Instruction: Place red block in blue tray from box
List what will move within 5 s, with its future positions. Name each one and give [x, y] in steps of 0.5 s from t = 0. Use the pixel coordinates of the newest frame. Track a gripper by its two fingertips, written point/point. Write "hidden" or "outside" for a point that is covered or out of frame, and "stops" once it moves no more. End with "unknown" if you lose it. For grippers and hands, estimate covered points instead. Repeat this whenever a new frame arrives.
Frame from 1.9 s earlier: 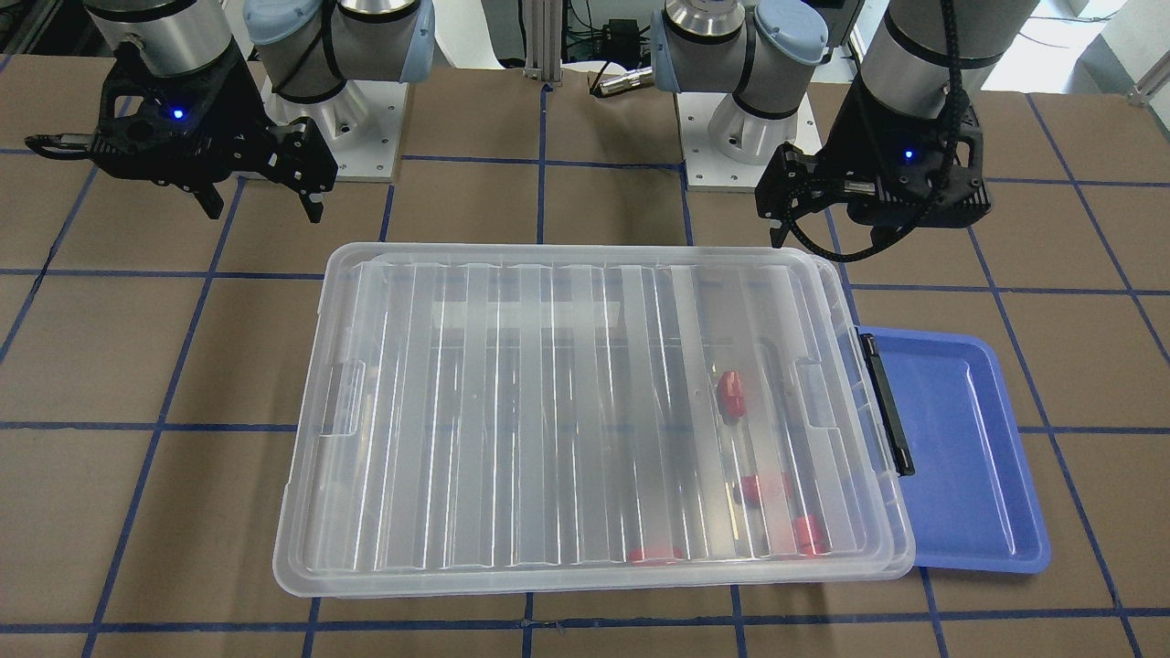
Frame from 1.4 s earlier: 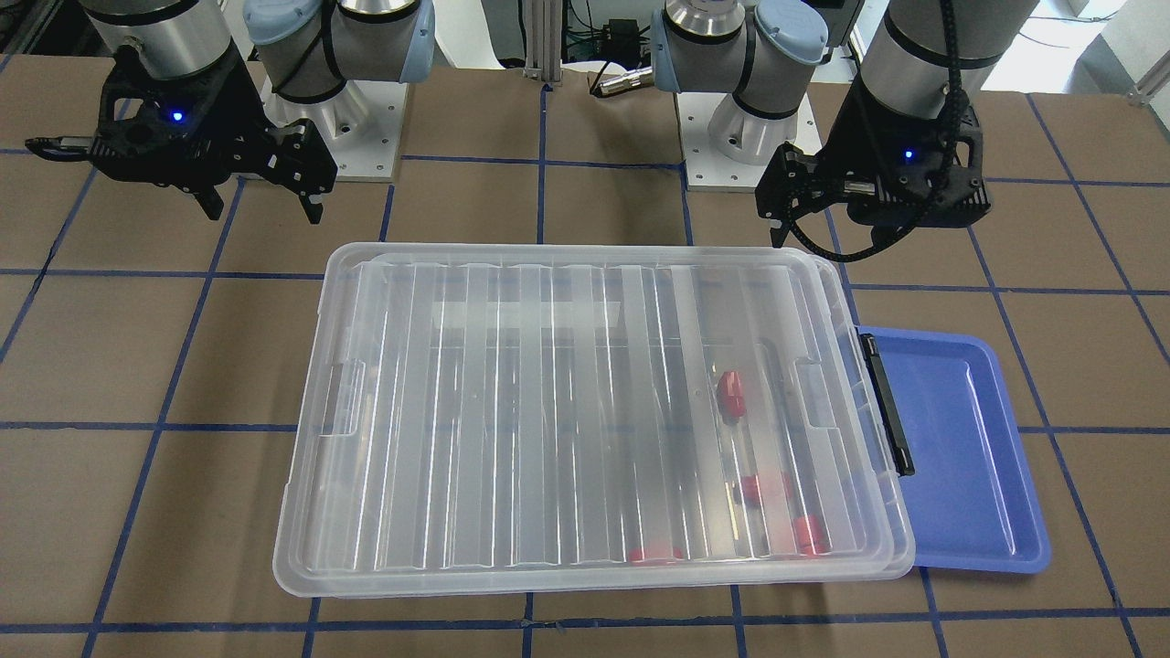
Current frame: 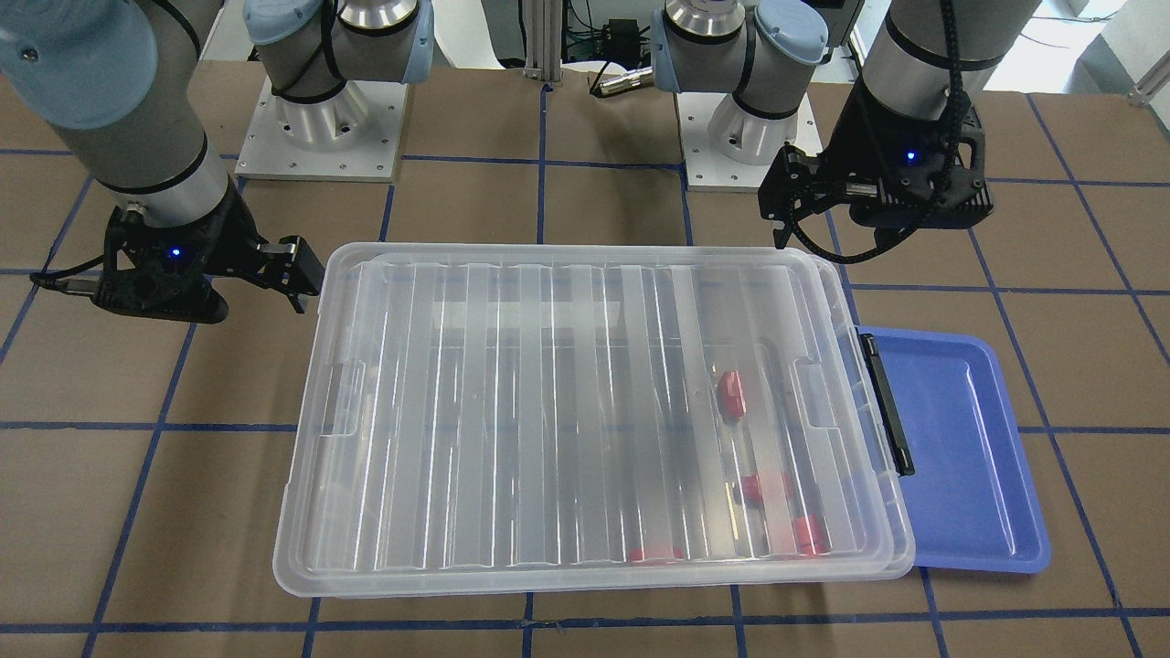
clear plastic box lid: [589, 415] [589, 415] [589, 415] [580, 415] [565, 416] [550, 417] [509, 417] [462, 417] [413, 417] [379, 415] [373, 415]
robot's left gripper: [874, 245]/[782, 243] [873, 245]/[781, 243] [872, 245]/[780, 244] [871, 246]/[779, 244] [869, 246]/[778, 245] [869, 246]/[778, 245] [869, 246]/[778, 244] [863, 252]/[773, 250] [843, 278]/[759, 275] [811, 316]/[736, 313] [783, 341]/[713, 336]
robot's right gripper: [298, 304]/[209, 294] [311, 345]/[225, 337] [317, 363]/[233, 356] [326, 369]/[244, 363] [328, 373]/[247, 367] [307, 379]/[226, 372] [255, 383]/[172, 373] [196, 383]/[116, 368] [151, 378]/[67, 363] [118, 373]/[32, 358] [101, 374]/[11, 359]

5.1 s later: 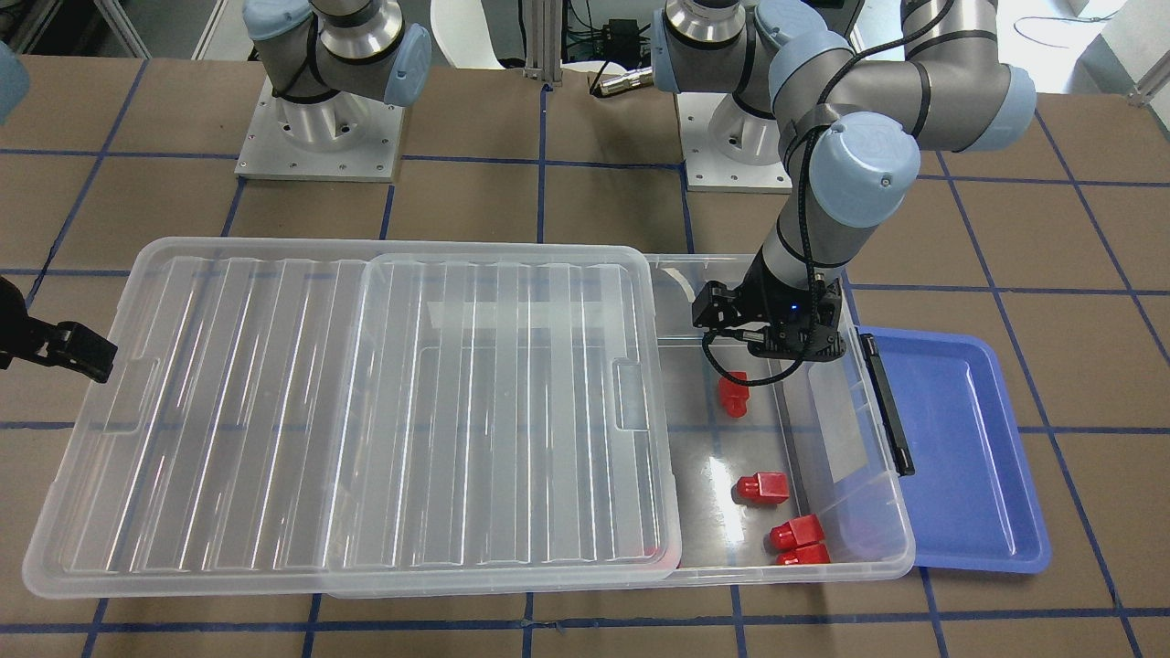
red block: [733, 393] [733, 393] [733, 393] [733, 393] [733, 393] [735, 389] [739, 378] [795, 373] [872, 372] [949, 370] [966, 391]
robot's left gripper: [780, 342]/[711, 338] [766, 352]/[701, 347] [758, 361]/[695, 357] [757, 377]/[695, 374] [753, 390]/[695, 387] [736, 393]/[711, 392] [743, 383]/[719, 382] [771, 348]/[744, 347] [849, 336]/[819, 335] [952, 352]/[923, 347] [988, 398]/[962, 393]
robot's right gripper: [102, 372]/[11, 357] [124, 355]/[36, 344] [113, 350]/[22, 338] [103, 337]/[9, 324] [88, 294]/outside [78, 240]/outside [110, 243]/[15, 228] [93, 229]/outside [92, 237]/outside [69, 341]/outside [20, 366]/outside

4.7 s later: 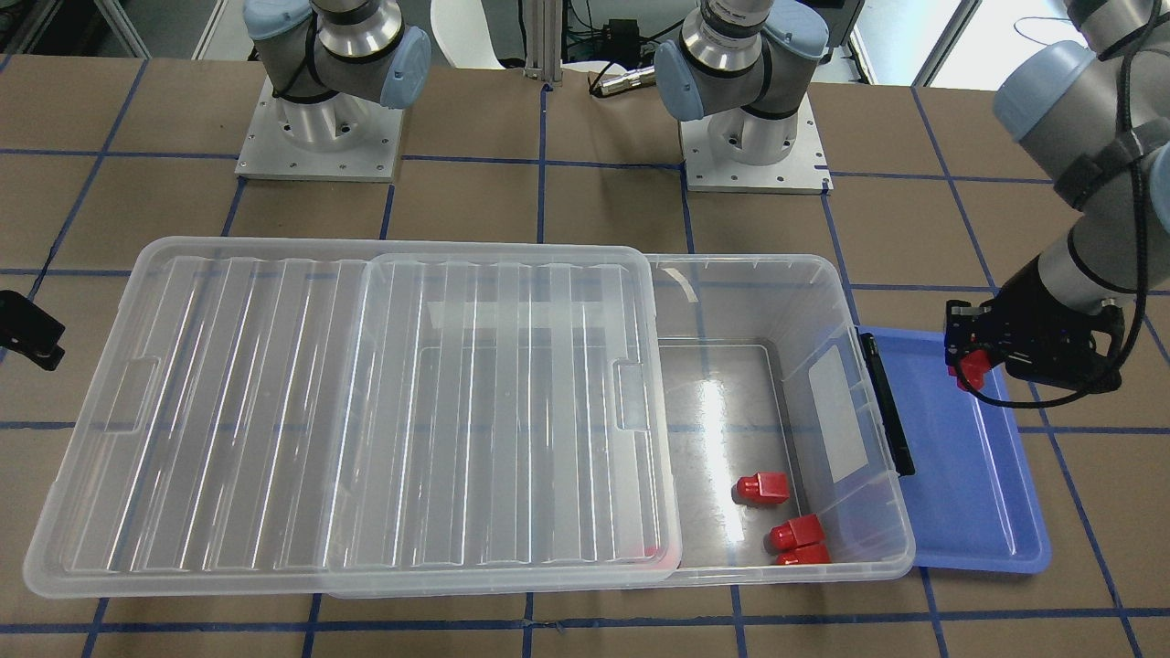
clear plastic box lid: [373, 415] [373, 415] [374, 415] [392, 413] [430, 415] [475, 417] [518, 417] [544, 417] [569, 417] stops
red block: [973, 369] [963, 400] [953, 428] [940, 429] stops
robot's left gripper: [974, 364]/[946, 358] [981, 409]/[955, 404] [959, 424]/[935, 420] [976, 427]/[932, 420] [1007, 396]/[953, 387] [997, 344]/[932, 334] [905, 305]/[828, 299] [829, 277]/[741, 271] [839, 263]/[750, 258] stops
robot's right gripper: [53, 358]/outside [24, 369]/outside [61, 380]/outside [112, 381]/[29, 374] [143, 385]/[59, 380] [198, 390]/[113, 384] [258, 391]/[176, 382] [286, 390]/[203, 380] [265, 340]/[175, 328] [317, 235]/[226, 228] [333, 222]/[243, 217]

